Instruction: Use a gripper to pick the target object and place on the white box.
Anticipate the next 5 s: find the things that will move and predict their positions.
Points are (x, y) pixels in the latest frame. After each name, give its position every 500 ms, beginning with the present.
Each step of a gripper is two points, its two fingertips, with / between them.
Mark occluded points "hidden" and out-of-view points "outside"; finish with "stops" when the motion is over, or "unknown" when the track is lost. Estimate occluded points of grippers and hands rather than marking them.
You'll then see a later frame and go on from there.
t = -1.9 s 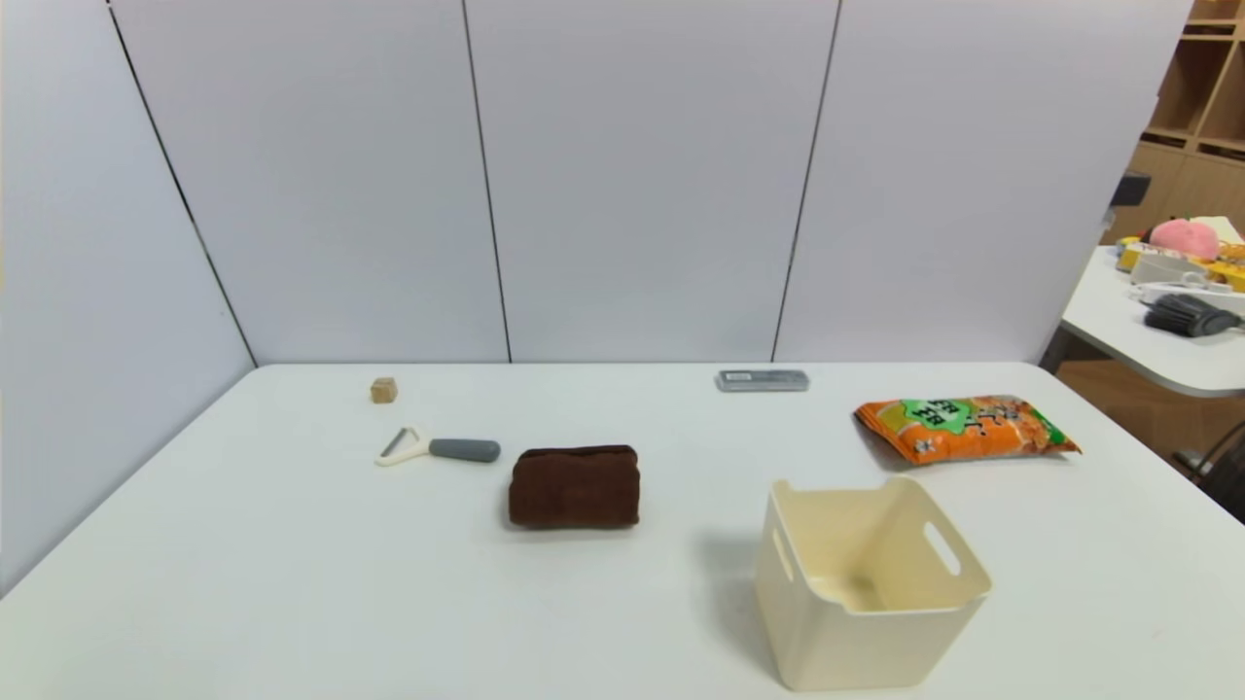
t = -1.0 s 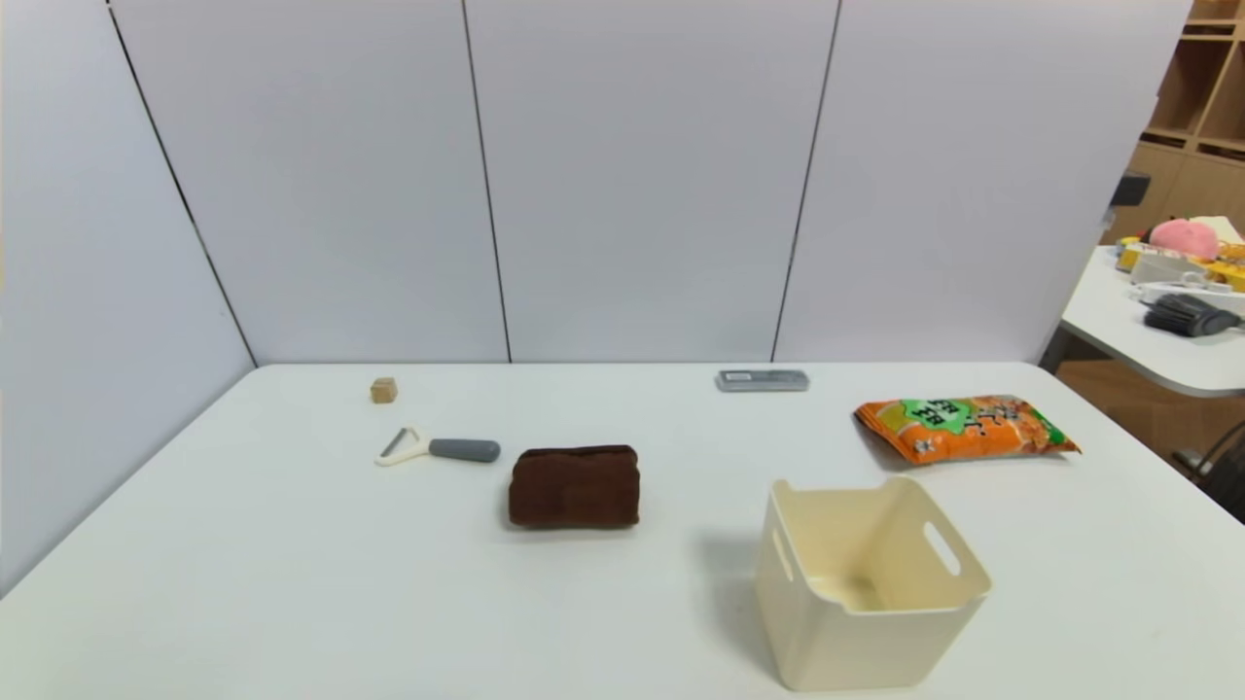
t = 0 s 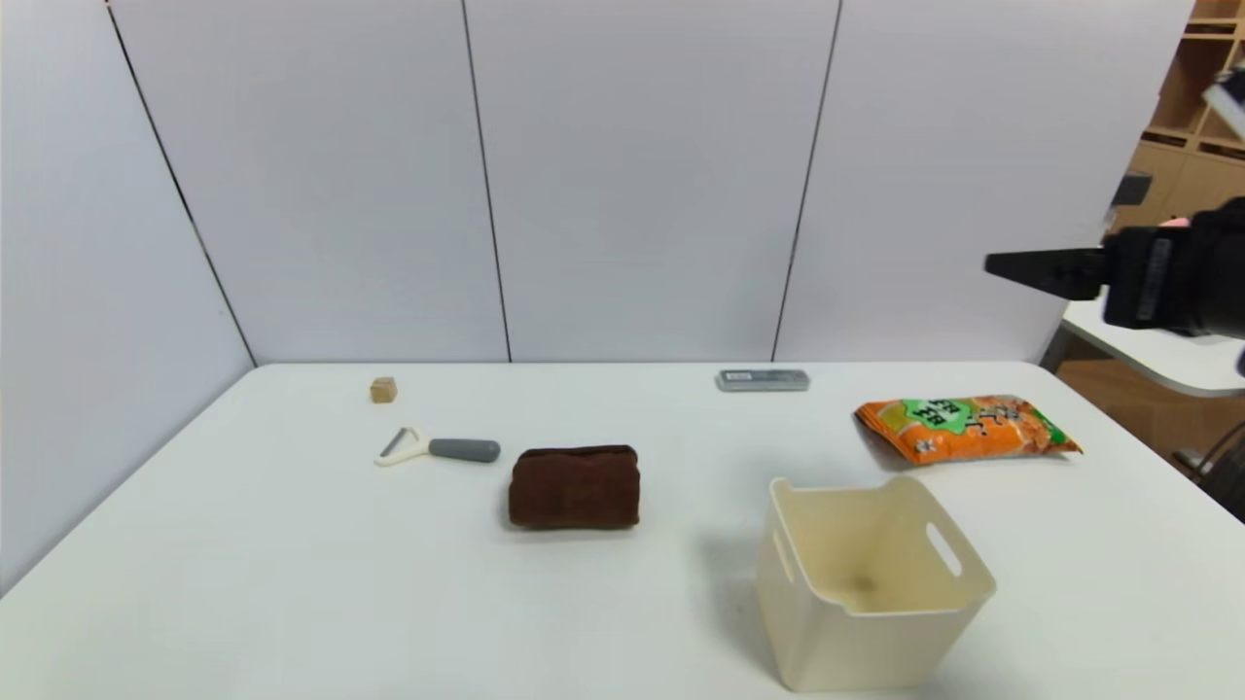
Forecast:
rolled brown towel: (574, 488) (574, 488) (574, 488) (574, 488) (574, 488) (574, 488) (574, 488) (574, 487) (574, 481) (589, 444) (646, 397)
black robot gripper: (986, 259)/(986, 266) (849, 294)/(838, 329) (711, 330)/(690, 391) (636, 362)/(614, 437) (602, 391)/(587, 473) (587, 415)/(572, 500) (577, 437)/(560, 524) (577, 453)/(563, 517) (578, 460)/(567, 503) (591, 425)/(581, 466) (647, 381)/(637, 422)

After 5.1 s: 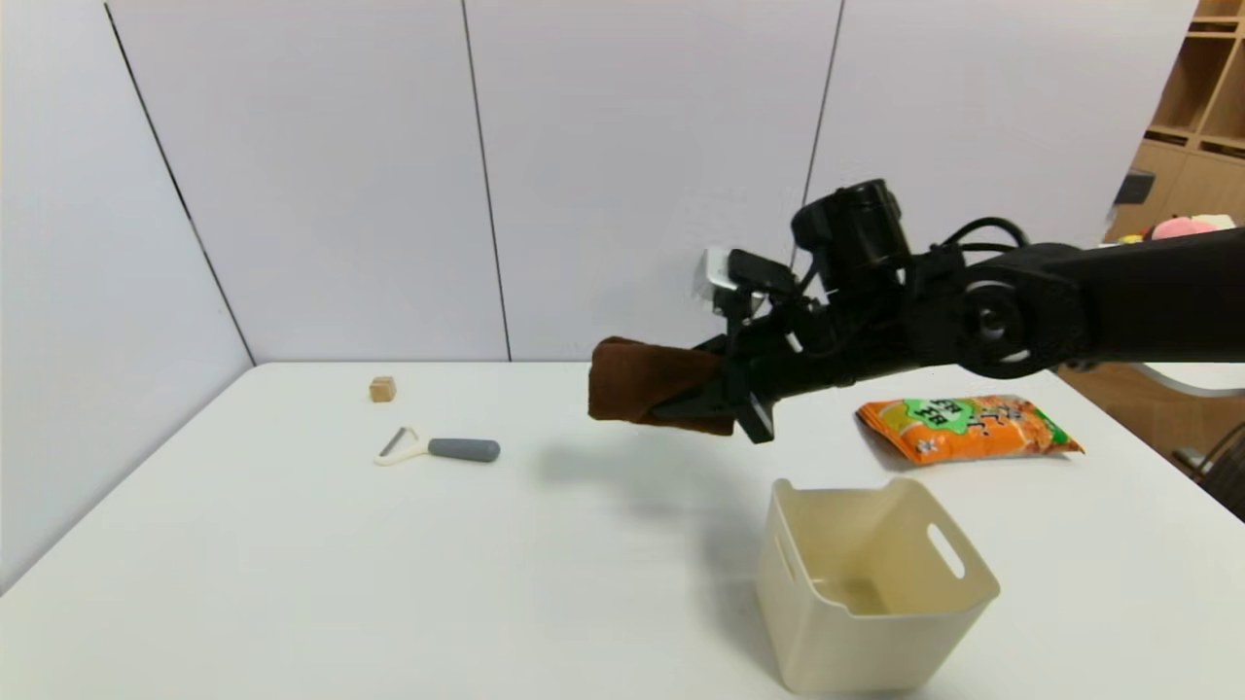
rolled brown towel: (661, 385) (747, 357) (829, 426) (844, 466) (860, 506) (856, 513) (861, 558) (851, 566) stops
black robot gripper: (661, 369)/(652, 410) (736, 343)/(727, 384) (809, 406)/(802, 457) (825, 444)/(820, 499) (840, 482)/(838, 541) (831, 470)/(836, 533) (814, 455)/(842, 541) (818, 419)/(848, 515) (969, 377)/(989, 457) (1137, 387)/(1091, 424) (1196, 488)/(1132, 498)

